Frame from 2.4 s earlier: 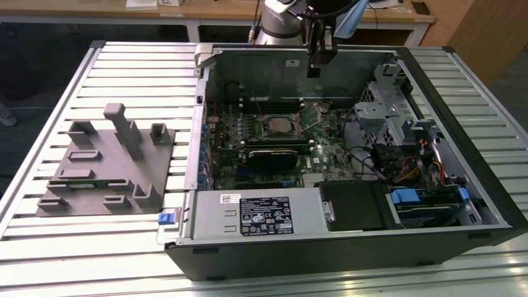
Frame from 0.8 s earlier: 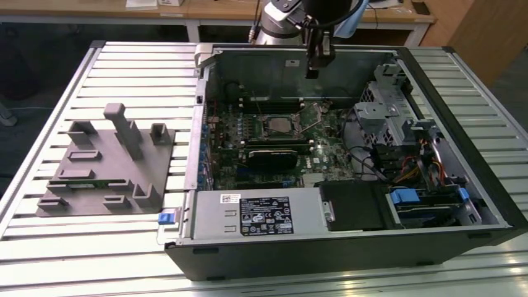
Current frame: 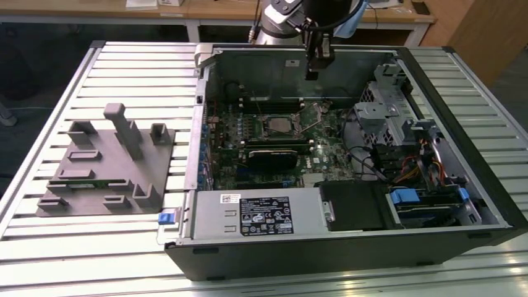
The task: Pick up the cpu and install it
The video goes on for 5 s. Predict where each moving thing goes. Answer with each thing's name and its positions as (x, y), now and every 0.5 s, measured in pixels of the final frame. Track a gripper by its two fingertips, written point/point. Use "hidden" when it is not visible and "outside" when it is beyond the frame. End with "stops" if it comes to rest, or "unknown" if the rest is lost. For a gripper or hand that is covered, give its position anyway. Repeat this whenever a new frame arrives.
gripper: (309, 86)/(308, 86) (311, 88)/(311, 88) (311, 91)/(311, 91) (311, 93)/(311, 93) (313, 94)/(313, 94) (313, 97)/(313, 97) (315, 98)/(315, 98) (316, 100)/(316, 100) (317, 103)/(317, 102) stops

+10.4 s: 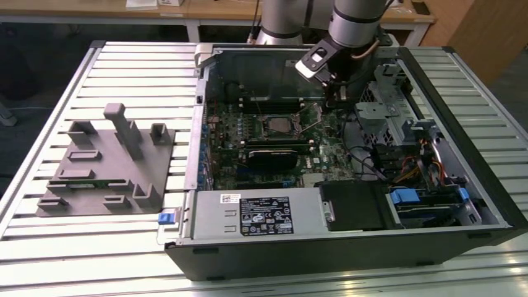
metal CPU socket cover: (309, 116) (308, 116) (306, 115) (302, 114) (298, 114) (292, 115) (289, 115) (286, 116) (285, 117) stops
gripper: (325, 115)/(325, 115) (322, 116)/(322, 115) (317, 116)/(317, 115) (313, 115)/(313, 115) (306, 115)/(306, 115) (300, 116)/(300, 115) (297, 116)/(297, 116) (293, 117)/(293, 116) (290, 118)/(290, 118) (285, 120)/(285, 120) (280, 121)/(280, 120)

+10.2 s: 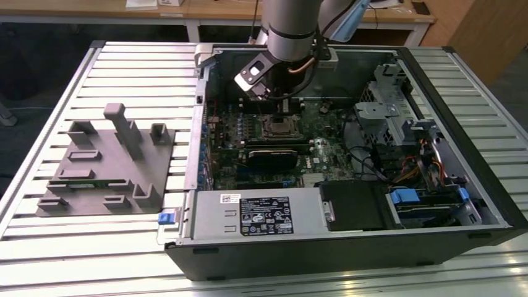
gripper: (278, 126)/(278, 125) (280, 125)/(280, 125) (281, 125)/(281, 125) (281, 125)/(281, 125) (282, 123)/(282, 123) (282, 122)/(282, 122) (282, 121)/(282, 120) (282, 118)/(282, 118) (283, 115)/(283, 115) (283, 112)/(283, 112) (284, 109)/(284, 108)

